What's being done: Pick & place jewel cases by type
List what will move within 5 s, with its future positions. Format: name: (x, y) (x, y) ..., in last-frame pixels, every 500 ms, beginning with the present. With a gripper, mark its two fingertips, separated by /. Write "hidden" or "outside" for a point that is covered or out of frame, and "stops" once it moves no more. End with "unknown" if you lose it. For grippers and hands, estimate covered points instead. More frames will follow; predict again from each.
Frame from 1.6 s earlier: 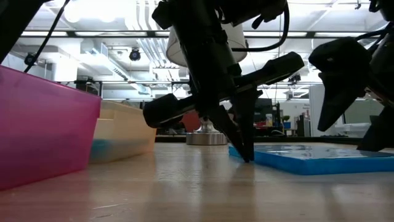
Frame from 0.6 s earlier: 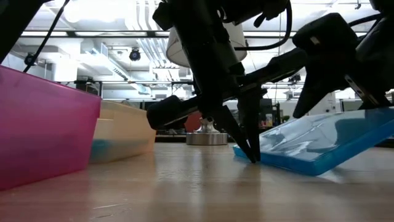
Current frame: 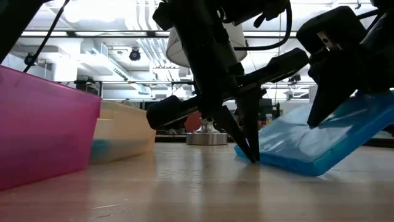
translucent blue disc case: (325, 131) (327, 86) (329, 41) hidden hidden hidden hidden hidden hidden hidden hidden
robot's left gripper: (252, 162)/(252, 162) (254, 113)/(254, 113) (275, 8)/(275, 8) outside outside outside outside outside outside outside outside
robot's right gripper: (310, 129)/(324, 143) (317, 82)/(319, 86) (333, 32)/(333, 33) outside outside outside outside outside outside outside outside

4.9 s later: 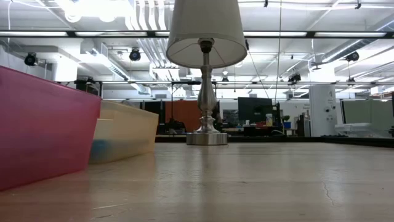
translucent blue disc case: hidden hidden hidden (63, 52) (89, 33) (110, 17) (166, 4) (178, 1) (172, 1) (188, 3) hidden
robot's left gripper: outside outside (46, 24)/(46, 23) (40, 36)/(40, 35) (79, 7)/(80, 6) outside outside outside outside outside outside

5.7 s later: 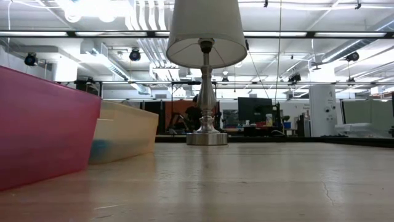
robot's left gripper: outside outside outside outside outside outside outside outside outside outside (174, 9)/(174, 9)

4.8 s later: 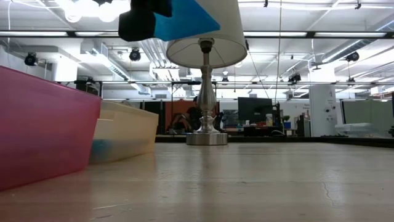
translucent blue disc case: (177, 17) (185, 5) hidden hidden hidden hidden hidden hidden hidden hidden hidden
robot's left gripper: (172, 10)/(172, 10) outside outside outside outside outside outside outside outside outside outside

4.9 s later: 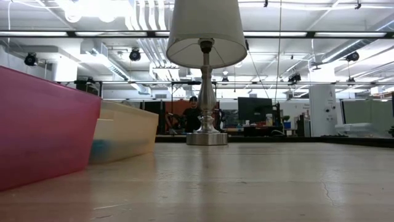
translucent blue disc case: hidden hidden hidden hidden hidden hidden (130, 12) (109, 41) (74, 82) (54, 89) (62, 92)
pale yellow plastic bin: (102, 131) (102, 131) (102, 131) (102, 131) (102, 131) (102, 131) (102, 131) (102, 131) (102, 131) (103, 131) (110, 131)
robot's left gripper: outside outside outside outside outside outside outside (89, 36)/(89, 35) (62, 68)/(63, 67) (50, 91)/(51, 90) (61, 95)/(62, 93)

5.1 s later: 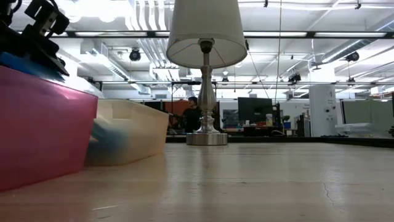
translucent blue disc case: (62, 96) (65, 111) (83, 134) stops
robot's left gripper: (59, 97)/(63, 92) (51, 109)/(71, 85) (31, 114)/(57, 94) (71, 60)/(90, 35) outside outside outside (80, 4)/outside (81, 15)/outside (81, 41)/(60, 17) (81, 44)/(60, 22)
robot's right gripper: outside outside outside outside outside outside outside outside outside outside outside/(309, 11)

